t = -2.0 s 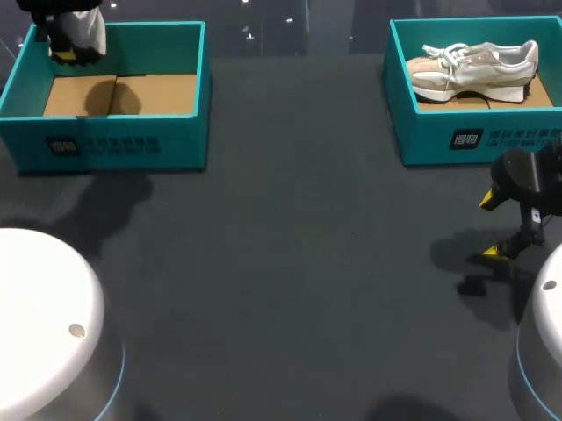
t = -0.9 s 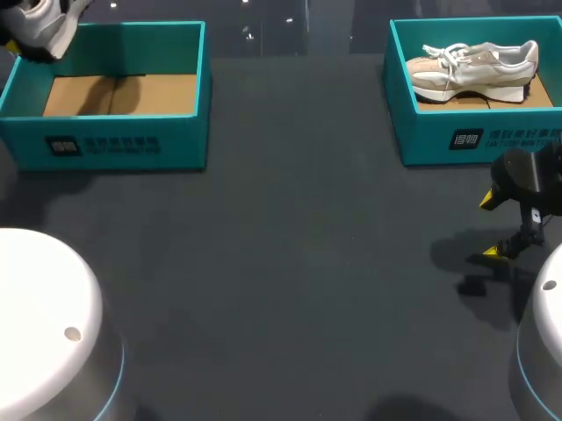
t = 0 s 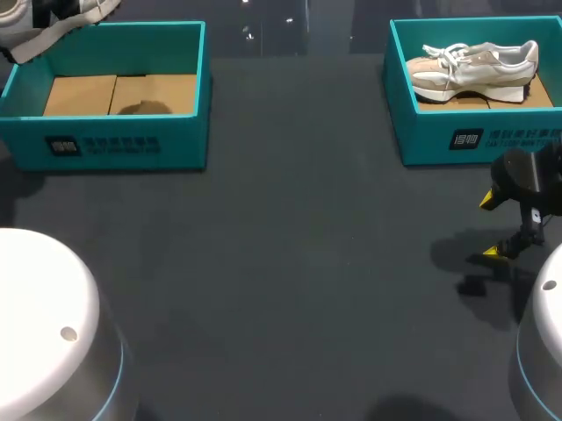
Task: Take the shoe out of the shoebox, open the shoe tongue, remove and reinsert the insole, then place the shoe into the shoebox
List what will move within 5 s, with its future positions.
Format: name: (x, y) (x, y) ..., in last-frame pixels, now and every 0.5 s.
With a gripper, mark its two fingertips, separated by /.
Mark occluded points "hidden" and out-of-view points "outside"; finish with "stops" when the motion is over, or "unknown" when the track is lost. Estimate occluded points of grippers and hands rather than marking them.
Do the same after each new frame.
white and black sneaker: (53, 12) (57, 16) (63, 24) (69, 34) (75, 50) (82, 64) (87, 76) (94, 82) (102, 88) (107, 96) (112, 104)
robot's left gripper: outside outside outside outside (5, 56)/outside (7, 65)/outside (14, 75)/(7, 73) (24, 79)/(17, 78) (32, 82)/(25, 81) (36, 94)/(29, 93) (42, 102)/(35, 100)

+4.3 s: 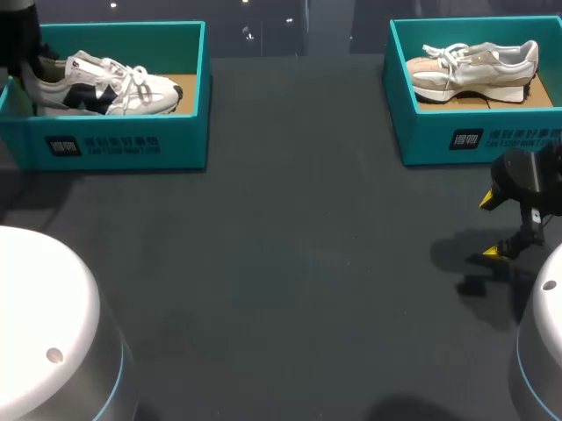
white and black sneaker: (105, 93) (110, 101) (114, 109) (118, 116) stops
robot's left gripper: (32, 89)/(25, 87) (40, 99)/(33, 97) (46, 110)/(39, 108) (51, 116)/(43, 114) (53, 120)/(39, 117) (61, 103)/(28, 98) (52, 69)/(4, 66) (26, 45)/outside stops
robot's right gripper: (487, 257)/(484, 214) (488, 257)/(484, 214) (487, 257)/(484, 214) (487, 257)/(484, 214) (487, 257)/(484, 214) (488, 257)/(484, 214) (487, 257)/(484, 214) (488, 257)/(484, 214) (487, 257)/(484, 214) (478, 185)/(488, 148) (479, 128)/(502, 100)

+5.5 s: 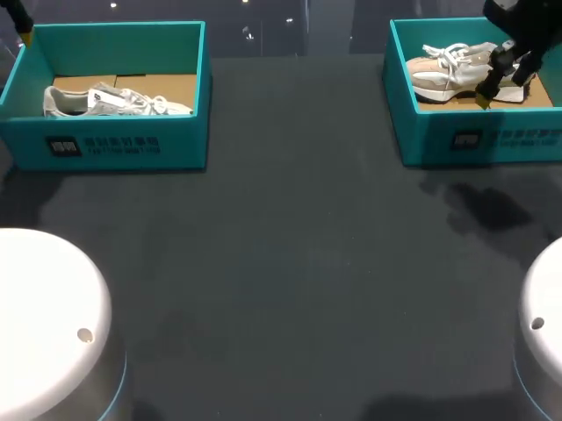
robot's right gripper: (480, 108)/(512, 88) (489, 58)/(529, 49) (494, 41)/(534, 36) (495, 35)/(540, 31) (504, 30)/(548, 27) (510, 46)/(552, 44) (513, 59)/(550, 58) (516, 68)/(549, 68) (515, 73)/(545, 73) (517, 75)/(540, 77) (523, 79)/(531, 80)

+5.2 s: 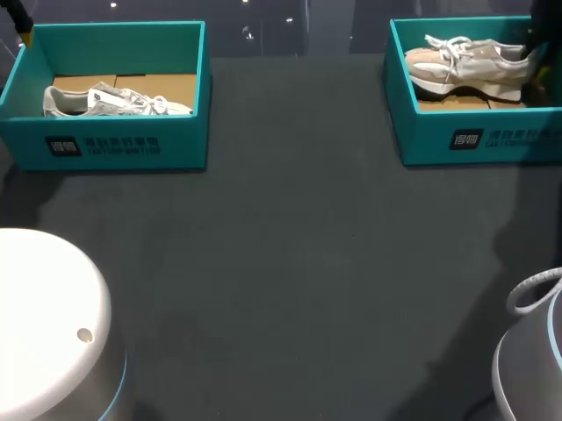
white and beige sneaker: (472, 68) (480, 55) (490, 41) (499, 27) (501, 5) (490, 0) (474, 22) (458, 49) (444, 73) (432, 95) (382, 145)
robot's right gripper: (525, 77)/(534, 78) (538, 65)/(546, 66) (544, 58)/(552, 58) outside outside outside outside outside (530, 74)/(541, 73) (529, 83)/(540, 81) (464, 146)/(475, 145)

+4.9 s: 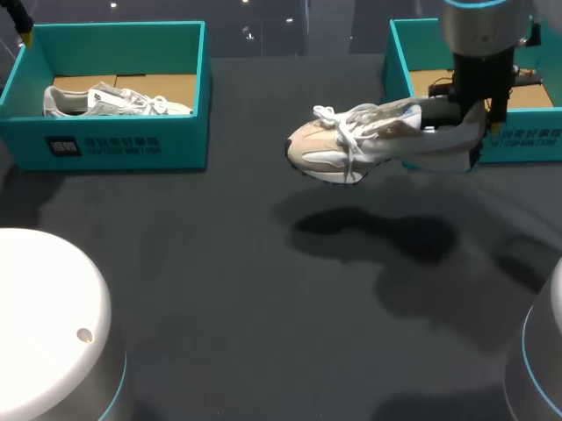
white and beige sneaker: (387, 140) (359, 164) (333, 197) (311, 231) (300, 249) (297, 254) stops
robot's right gripper: (476, 134)/(486, 133) (436, 170)/(446, 170) (429, 179)/(440, 178) (397, 234)/(407, 234) (383, 246)/(392, 245) (376, 251)/(385, 251) (374, 256)/(383, 255) (369, 260)/(387, 258) (347, 247)/(395, 243) (369, 236)/(417, 235) (394, 226)/(434, 218)

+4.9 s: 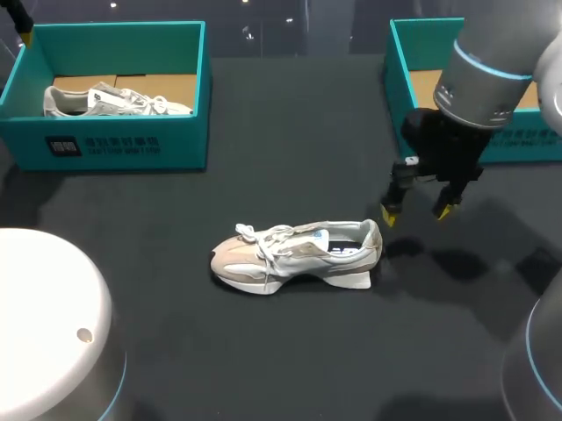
robot's right gripper: (387, 225)/(430, 219) (406, 228)/(436, 219) (424, 236)/(448, 219) (437, 248)/(455, 223) (443, 256)/(454, 226) (454, 267)/(454, 230) (438, 266)/(438, 231) (413, 272)/(414, 237) (393, 273)/(394, 237) (377, 276)/(376, 238) (365, 277)/(364, 241)

